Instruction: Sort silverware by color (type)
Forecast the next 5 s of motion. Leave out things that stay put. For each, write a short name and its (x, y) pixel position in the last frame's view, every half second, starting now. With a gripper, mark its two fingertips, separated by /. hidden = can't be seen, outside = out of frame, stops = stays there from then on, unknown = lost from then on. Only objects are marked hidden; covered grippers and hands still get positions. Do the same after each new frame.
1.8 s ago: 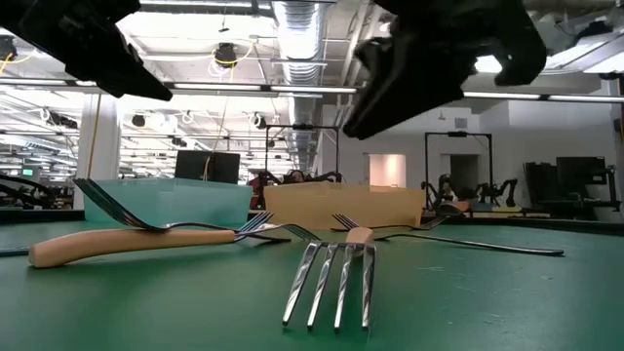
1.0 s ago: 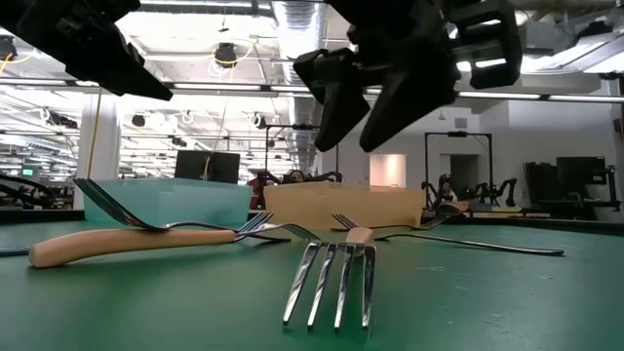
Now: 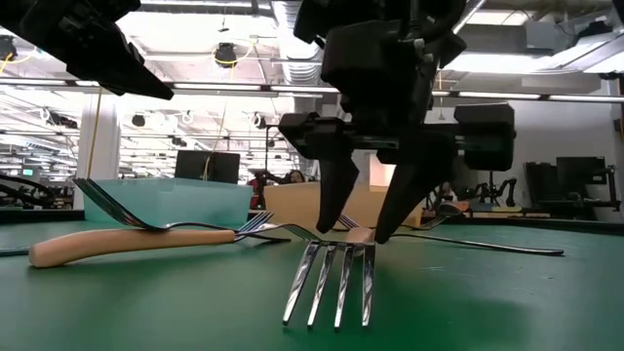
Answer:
wooden-handled fork: (346, 255) (345, 255) (348, 255) (331, 247) (314, 239) (343, 204) (439, 127) (517, 66) hidden hidden hidden
robot's right gripper: (379, 240)/(327, 230) (395, 259)/(341, 248) (381, 256)/(340, 248) (381, 294)/(360, 290) (363, 276)/(348, 274) (389, 213)/(376, 213) (441, 147)/(439, 153) (602, 35)/(597, 51) outside outside outside

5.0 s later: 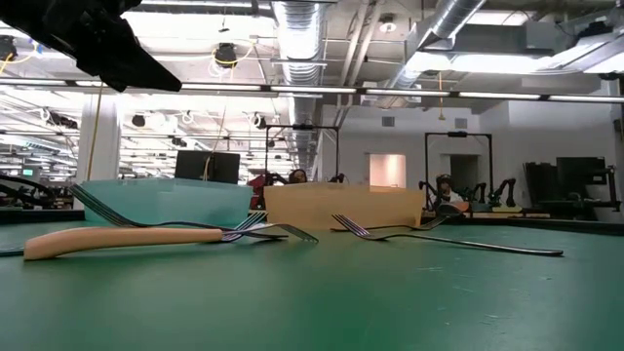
robot's right gripper: outside outside outside outside outside outside outside outside outside outside (481, 105)/(479, 112)

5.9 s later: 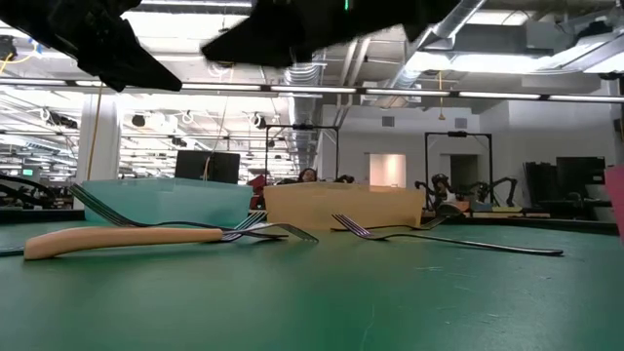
all-metal fork: (172, 223) (171, 227) (171, 229) (171, 229) (176, 235) (174, 235) (173, 235) (172, 235) (168, 235) stops
robot's right gripper: (204, 49)/(208, 56) (174, 121)/(170, 129) (204, 175)/(195, 181) (213, 188)/(205, 190) (208, 225)/(199, 227) (224, 249)/(219, 245) (213, 234)/(208, 231) (205, 227)/(200, 223) (193, 217)/(186, 213) (190, 234)/(183, 234) (179, 210)/(174, 209)

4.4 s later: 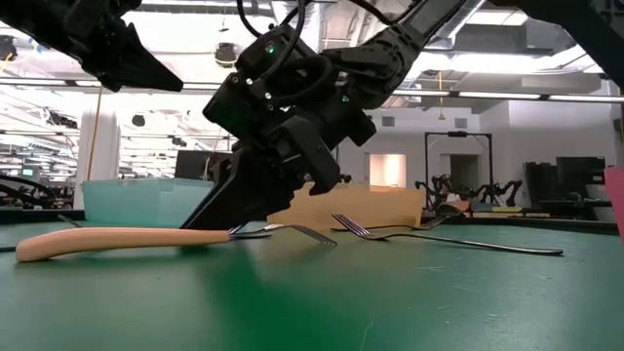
all-metal fork: (165, 235) (165, 235) (165, 235) (165, 235) (177, 234) (186, 215) (193, 186) (200, 164) (205, 134) (212, 112) (212, 111)
robot's right gripper: (190, 235)/(184, 236) (179, 214)/(173, 212) (181, 237)/(175, 236) (185, 252)/(182, 253) (187, 250)/(187, 250) (186, 227)/(186, 227) (188, 170)/(188, 170) (203, 167)/(204, 167) (195, 127)/(196, 127) (204, 100)/(205, 100) (213, 93)/(214, 94)

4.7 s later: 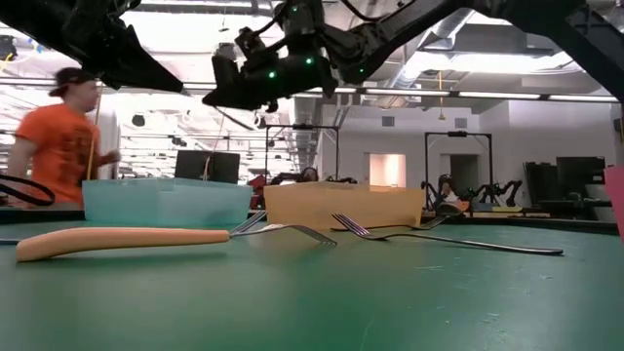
all-metal fork: (215, 108) (210, 112) (197, 135) (191, 159) (192, 173) (197, 179) (206, 185) (202, 190) (200, 196) (198, 207) hidden
robot's right gripper: (205, 99)/(205, 99) (210, 101)/(210, 101) (190, 124)/(190, 124) (189, 147)/(190, 147) (192, 166)/(192, 166) (200, 167)/(201, 167) (207, 175)/(208, 175) (206, 180)/(207, 180) (204, 178)/(207, 178) (203, 178)/(206, 179) (258, 97)/(260, 96)

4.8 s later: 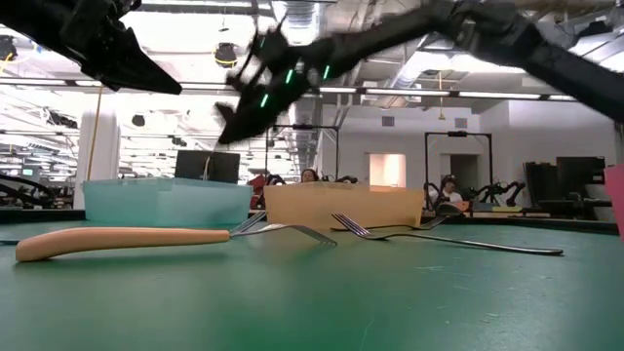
all-metal fork: (445, 240) (445, 240) (445, 240) (445, 240) (445, 240) (445, 240) (445, 240) (447, 239) (444, 238) (420, 213) (384, 172)
robot's right gripper: (217, 145)/(219, 145) (322, 34)/(324, 35) (416, 14)/(417, 16) (470, 89)/(472, 91) (429, 205)/(436, 204) (394, 208)/(407, 210) (396, 240)/(410, 241) (410, 253)/(417, 253) (412, 254)/(412, 254) (372, 205)/(373, 206) (335, 122)/(336, 122)

